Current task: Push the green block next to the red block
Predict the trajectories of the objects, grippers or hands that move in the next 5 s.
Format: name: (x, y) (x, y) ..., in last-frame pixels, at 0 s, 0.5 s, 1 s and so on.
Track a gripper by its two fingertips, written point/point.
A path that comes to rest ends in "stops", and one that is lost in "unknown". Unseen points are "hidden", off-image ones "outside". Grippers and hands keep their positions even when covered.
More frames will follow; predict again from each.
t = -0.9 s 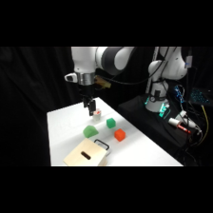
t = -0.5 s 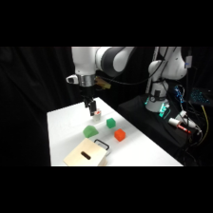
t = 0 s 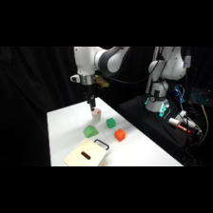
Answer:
green cube: (111, 123) (111, 123) (111, 123) (111, 123) (111, 123) (111, 123) (111, 123) (111, 123) (111, 123) (114, 127) (117, 130)
black robot gripper: (88, 103)/(93, 111) (95, 101)/(99, 107) (100, 99)/(104, 105) (102, 101)/(107, 106) (103, 104)/(107, 109) (102, 107)/(107, 113) (102, 110)/(106, 115) (103, 111)/(107, 117) (103, 114)/(109, 119) (105, 118)/(111, 124) (107, 121)/(115, 126)

